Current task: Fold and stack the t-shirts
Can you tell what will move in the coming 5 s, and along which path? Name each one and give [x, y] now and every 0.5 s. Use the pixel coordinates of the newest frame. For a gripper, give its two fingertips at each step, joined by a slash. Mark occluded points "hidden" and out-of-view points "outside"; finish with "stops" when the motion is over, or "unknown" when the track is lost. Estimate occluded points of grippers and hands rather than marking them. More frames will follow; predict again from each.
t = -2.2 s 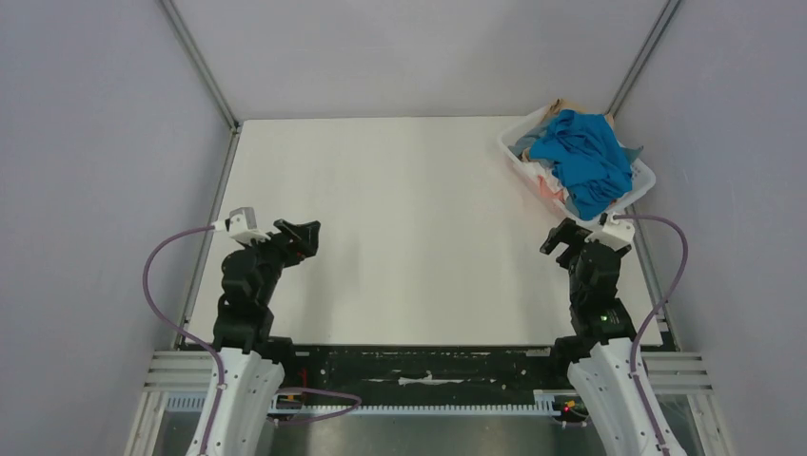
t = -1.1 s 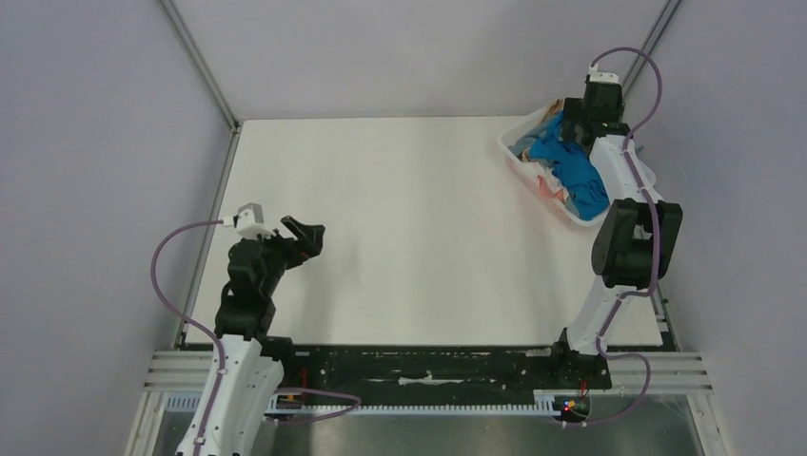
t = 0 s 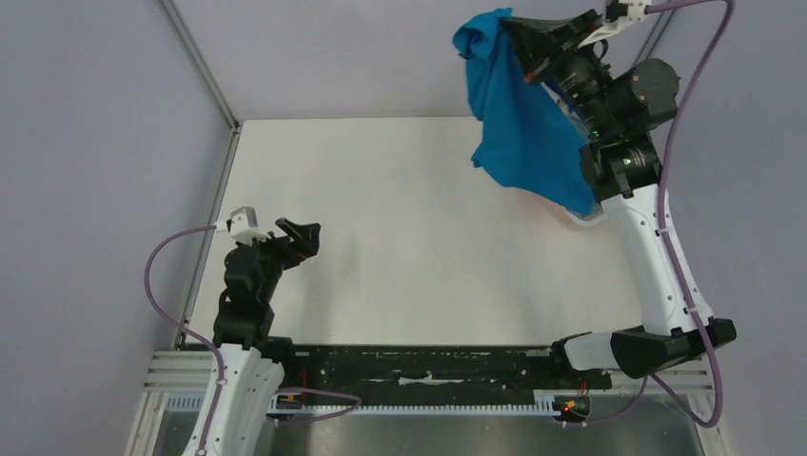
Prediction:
bright blue t-shirt: [527, 123] [417, 193] [400, 252] [405, 267] [406, 267] [411, 265] [418, 263] [424, 261] [424, 261] [423, 252] [420, 227]
robot's left gripper: [289, 236]/[316, 224] [284, 239]/[310, 225] [283, 251]/[308, 233] [308, 287]/[331, 267] [310, 306]/[334, 286] [320, 301]/[344, 282] [340, 286]/[365, 270] [341, 311]/[371, 302] [361, 300]/[363, 299] [364, 283]/[364, 283] [323, 210]/[323, 210]
robot's right gripper: [513, 15]/[513, 15] [437, 59]/[438, 59] [490, 208]/[524, 204] [460, 245]/[495, 232] [425, 283]/[457, 266] [418, 303]/[446, 285] [454, 284]/[456, 283] [491, 276]/[491, 276] [488, 280]/[489, 280] [488, 266]/[488, 266] [537, 183]/[538, 183]

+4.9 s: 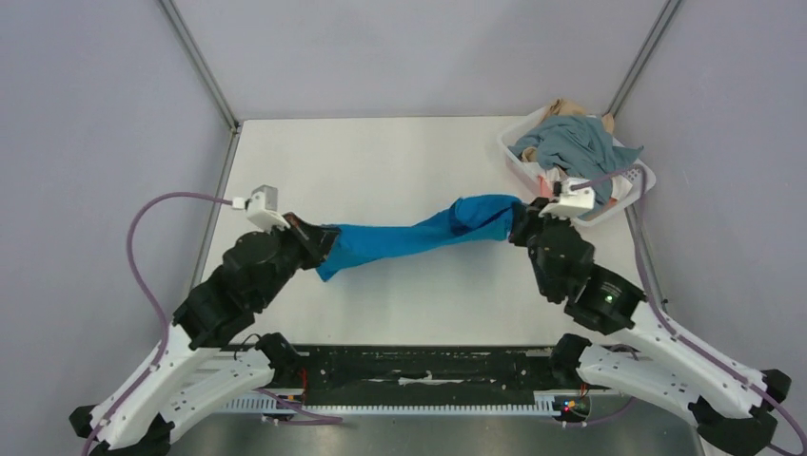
bright blue t-shirt: [421, 234] [415, 204] [388, 165] [395, 106] [386, 204] [379, 223] [378, 223] [382, 222] [388, 224] [390, 224] [400, 229]
robot's left gripper: [338, 228]/[338, 228] [308, 147]/[308, 147] [280, 69]/[280, 69] [266, 67]/[266, 67] [301, 279]/[310, 272] [292, 261]/[313, 242] [329, 267]/[350, 250] [331, 261]/[351, 244] [328, 264]/[349, 247] [325, 269]/[347, 252] [327, 275]/[349, 257]
robot's right gripper: [516, 202]/[516, 202] [547, 120]/[548, 120] [481, 50]/[482, 50] [511, 75]/[512, 75] [491, 267]/[500, 268] [438, 258]/[471, 245] [420, 254]/[449, 234] [469, 249]/[504, 241] [522, 264]/[558, 276] [453, 258]/[485, 252] [461, 295]/[491, 288]

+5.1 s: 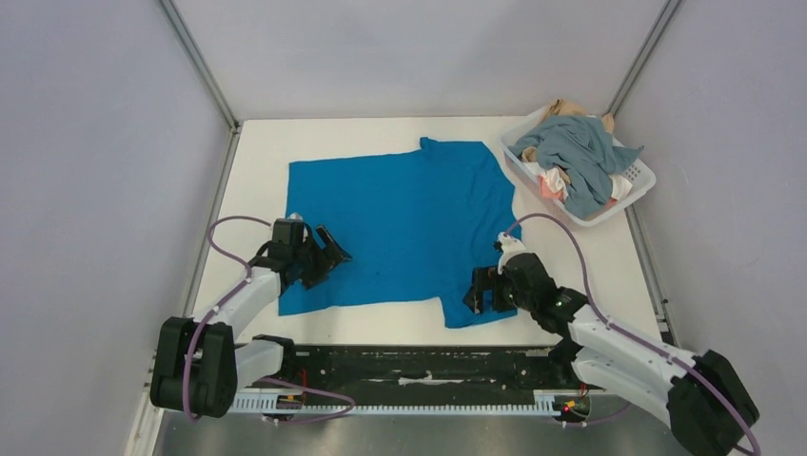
bright blue t-shirt: [402, 231] [415, 244] [420, 253] [418, 254] [420, 249] [422, 236] [416, 223] stops
robot's left gripper: [327, 275]/[349, 257] [328, 274]/[350, 256] [328, 272]/[350, 254] [326, 259]/[348, 241] [341, 246]/[362, 228] [351, 222]/[371, 204] [330, 232]/[354, 215] [288, 279]/[315, 256] [297, 284]/[309, 271] [305, 273]/[305, 273] [307, 272]/[307, 272]
robot's right gripper: [464, 301]/[494, 294] [472, 330]/[500, 324] [483, 354]/[510, 349] [483, 272]/[519, 271] [478, 235]/[511, 236] [469, 188]/[500, 190] [466, 177]/[498, 175] [480, 222]/[514, 218] [485, 223]/[519, 221] [480, 237]/[514, 233] [475, 300]/[508, 290]

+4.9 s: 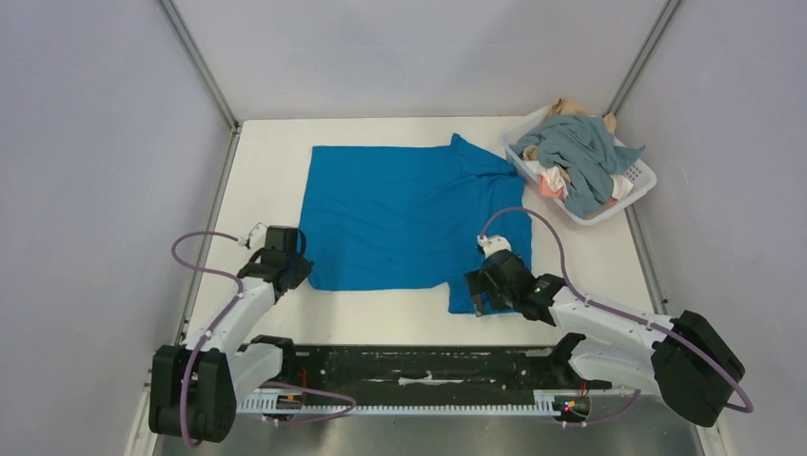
robot's left gripper: [305, 269]/[305, 269] [309, 270]/[309, 270] [309, 269]/[309, 269] [306, 271]/[306, 271] [304, 272]/[304, 272] [304, 272]/[304, 272] [301, 284]/[301, 284] [300, 290]/[300, 290] [305, 265]/[305, 265] [306, 243]/[306, 243] [304, 237]/[304, 237]
robot's right gripper: [476, 302]/[508, 290] [481, 298]/[514, 289] [481, 300]/[513, 290] [496, 313]/[527, 310] [508, 325]/[540, 325] [502, 332]/[526, 329] [515, 329]/[515, 329] [513, 320]/[513, 320] [507, 252]/[507, 252] [500, 231]/[501, 231] [500, 220]/[502, 220]

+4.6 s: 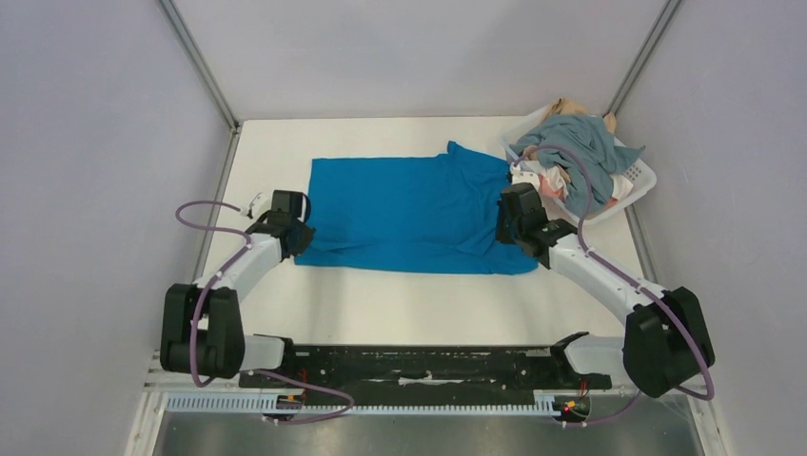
bright blue t-shirt: [415, 214] [415, 213] [415, 212] [415, 210] [414, 211] [412, 211] [409, 211] [409, 212] [409, 212] [418, 219] [421, 241]
robot's left gripper: [305, 240]/[305, 240] [301, 239]/[305, 233] [302, 224]/[319, 202] [330, 241]/[347, 221] [324, 244]/[342, 223] [320, 247]/[339, 227] [320, 247]/[339, 227] [318, 249]/[338, 228] [320, 238]/[340, 218] [336, 240]/[355, 221] [335, 283]/[355, 265]
robot's right gripper: [502, 228]/[502, 228] [495, 214]/[498, 214] [475, 206]/[509, 203] [454, 239]/[483, 236] [437, 195]/[465, 191] [455, 239]/[484, 236] [440, 213]/[468, 210] [436, 196]/[465, 190] [451, 233]/[480, 227] [456, 248]/[484, 244] [468, 275]/[496, 272]

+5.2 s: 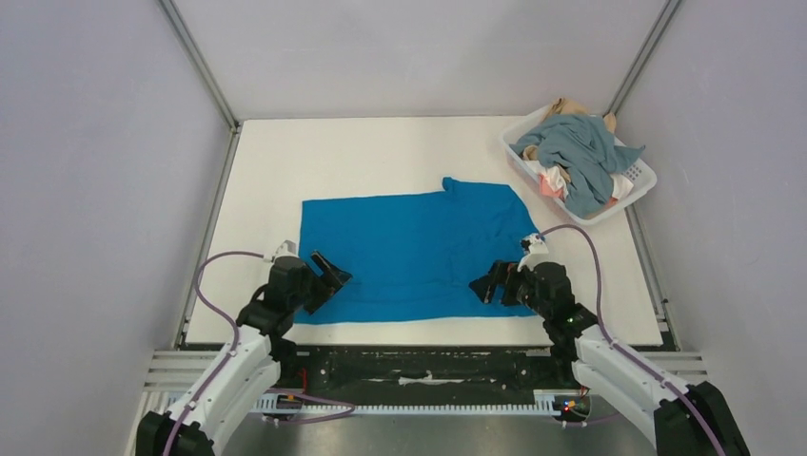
bright blue t-shirt: [421, 254] [422, 258] [424, 261] [425, 265] [425, 265] [425, 265] [425, 265] [425, 266] [426, 268] [427, 276] [427, 283]
robot's left gripper: [329, 294]/[349, 276] [327, 296]/[348, 278] [315, 233]/[335, 212] [309, 201]/[321, 179] [322, 204]/[327, 197] [327, 206]/[327, 206] [320, 217]/[320, 217] [318, 216]/[318, 216] [324, 219]/[324, 219] [318, 232]/[318, 232] [302, 247]/[302, 247]
robot's right gripper: [469, 286]/[495, 284] [473, 293]/[498, 294] [480, 262]/[513, 262] [475, 260]/[508, 258] [468, 257]/[501, 255] [465, 221]/[499, 217] [448, 175]/[479, 169] [456, 185]/[470, 181] [477, 190]/[478, 190] [486, 217]/[488, 217] [490, 248]/[492, 248]

